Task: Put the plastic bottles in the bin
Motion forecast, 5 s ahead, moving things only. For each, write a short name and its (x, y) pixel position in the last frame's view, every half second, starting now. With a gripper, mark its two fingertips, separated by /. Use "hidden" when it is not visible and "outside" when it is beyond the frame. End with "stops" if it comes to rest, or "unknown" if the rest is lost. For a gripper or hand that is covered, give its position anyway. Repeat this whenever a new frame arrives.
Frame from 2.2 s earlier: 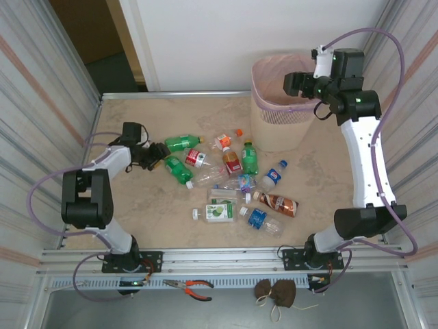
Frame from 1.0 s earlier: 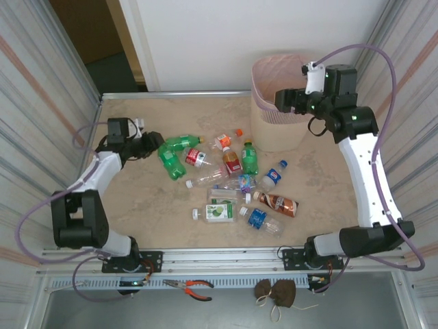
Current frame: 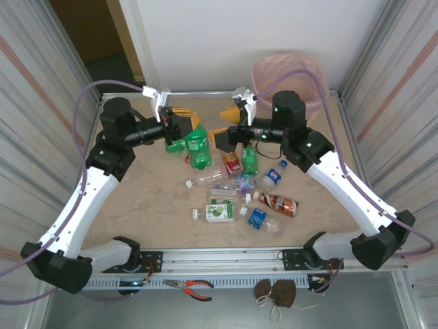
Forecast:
green soda bottle: (198, 143) (198, 142) (199, 140) (229, 111) (274, 75) hidden hidden hidden hidden hidden hidden
robot's left gripper: (195, 115)/(198, 119) (196, 111)/(199, 115) (195, 110)/(199, 115) (182, 105)/(191, 116) (181, 111)/(191, 122) (182, 116)/(192, 125) (184, 119)/(195, 127) (185, 120)/(195, 128) (189, 130)/(199, 135) (198, 146)/(206, 155) (219, 161)/(223, 174)
robot's right gripper: (209, 133)/(220, 116) (191, 145)/(200, 129) (191, 143)/(197, 132) (212, 120)/(221, 111) (276, 65)/(290, 60) (286, 80)/(299, 77) (287, 111)/(299, 109) (284, 119)/(301, 117) (285, 110)/(305, 108) (290, 94)/(312, 92) (298, 87)/(322, 84)

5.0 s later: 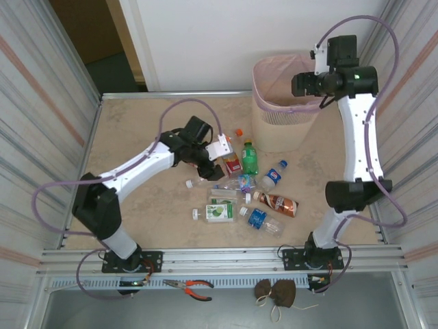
clear bottle with white cap: (209, 177) (208, 177) (208, 178) (208, 175) (207, 167) (212, 154) (219, 138) (226, 122) (250, 99) (275, 76) (283, 74)
robot's left gripper: (219, 161)/(223, 174) (218, 167)/(223, 180) (218, 171)/(222, 183) (219, 171)/(223, 181) (221, 161)/(224, 169) (219, 128)/(225, 138) (223, 110)/(227, 121) (223, 106)/(227, 116) (219, 101)/(226, 118) (205, 106)/(215, 124) (200, 112)/(211, 128)
robot's right gripper: (298, 87)/(322, 84) (305, 99)/(331, 98) (305, 101)/(330, 100) (305, 100)/(331, 98) (305, 100)/(330, 99) (280, 112)/(299, 106) (239, 130)/(250, 111) (219, 131)/(225, 115) (222, 122)/(228, 111) (262, 72)/(273, 73) (288, 65)/(292, 78)

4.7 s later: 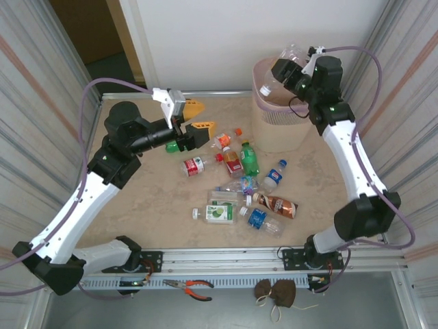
clear bottle with white cap: (283, 69) (284, 77) (284, 86) (282, 95) (282, 97) (282, 97) (282, 97) (282, 97) (282, 97) (282, 97) hidden
clear bottle with red label and cap: (201, 164) (201, 164) (201, 164) (201, 164) (201, 164) (201, 164) (201, 164) (200, 164) (201, 162) (208, 147) (217, 132)
robot's left gripper: (205, 108)/(215, 125) (200, 114)/(211, 129) (199, 119)/(210, 133) (196, 121)/(207, 133) (194, 127)/(206, 137) (194, 138)/(206, 147) (189, 154)/(202, 164) (189, 165)/(200, 175) (190, 168)/(198, 176) (194, 157)/(202, 166) (211, 139)/(219, 147)
robot's right gripper: (276, 65)/(285, 71) (290, 69)/(292, 82) (284, 84)/(284, 96) (282, 82)/(283, 102) (292, 68)/(292, 91) (296, 43)/(304, 66) (310, 58)/(322, 79) (316, 77)/(327, 97) (318, 80)/(330, 100) (306, 83)/(318, 99) (266, 91)/(278, 101)

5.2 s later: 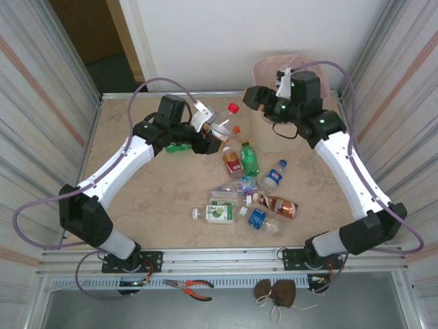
clear bottle with red label and cap: (221, 127) (224, 129) (226, 128) (247, 111) (274, 88) (277, 92) (280, 96) stops
robot's left gripper: (216, 136)/(223, 144) (219, 137)/(226, 145) (219, 136)/(226, 146) (214, 125)/(224, 139) (211, 128)/(221, 143) (206, 130)/(217, 144) (204, 131)/(215, 144) (204, 131)/(215, 144) (204, 131)/(215, 144) (203, 137)/(214, 148) (188, 133)/(198, 145)
robot's right gripper: (244, 96)/(258, 104) (228, 101)/(239, 104) (229, 103)/(236, 105) (254, 87)/(260, 90) (308, 51)/(314, 55) (301, 62)/(307, 66) (282, 91)/(288, 94) (281, 92)/(293, 96) (284, 87)/(292, 90) (284, 84)/(292, 87) (307, 75)/(317, 79)

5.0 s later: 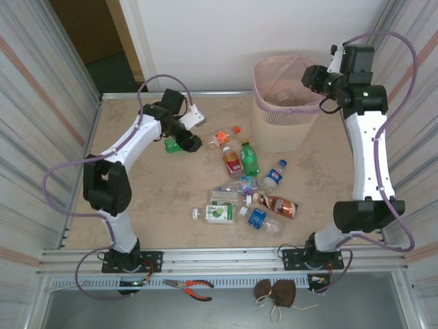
green soda bottle: (183, 143) (183, 143) (185, 147) (184, 147) (180, 145) (183, 130) (198, 125) (211, 125) (217, 125) (239, 113) (273, 94)
robot's left gripper: (187, 133)/(198, 146) (174, 132)/(184, 146) (177, 145)/(184, 155) (176, 151)/(183, 159) (172, 149)/(180, 157) (177, 135)/(185, 143) (195, 130)/(201, 140) (213, 132)/(218, 143) (218, 133)/(223, 144) (219, 133)/(225, 145) (213, 130)/(220, 145)
robot's right gripper: (308, 75)/(317, 79) (316, 86)/(325, 90) (315, 88)/(324, 92) (316, 87)/(325, 91) (314, 86)/(323, 91) (292, 90)/(301, 94) (248, 96)/(258, 98) (225, 99)/(236, 99) (221, 101)/(228, 102) (224, 101)/(229, 102) (264, 75)/(271, 76)

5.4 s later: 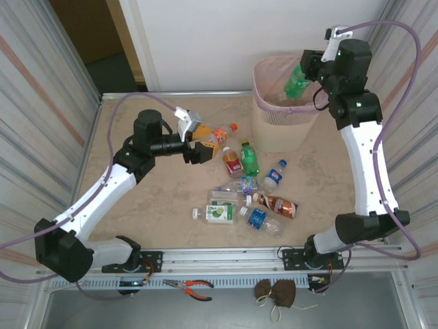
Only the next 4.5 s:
green soda bottle: (300, 78) (309, 87) (302, 96) (297, 101) (290, 103) stops
robot's left gripper: (212, 133)/(219, 148) (210, 134)/(218, 149) (210, 134)/(218, 149) (209, 135)/(217, 149) (209, 136)/(217, 151) (205, 146)/(213, 161) (200, 181)/(201, 201) (196, 200)/(195, 220) (198, 209)/(196, 225) (197, 212)/(196, 221)
robot's right gripper: (308, 53)/(316, 54) (309, 66)/(317, 66) (299, 90)/(306, 90) (292, 96)/(304, 95) (294, 89)/(310, 89) (299, 80)/(317, 82) (303, 89)/(321, 92) (313, 103)/(330, 107) (317, 105)/(334, 110) (320, 104)/(337, 109)

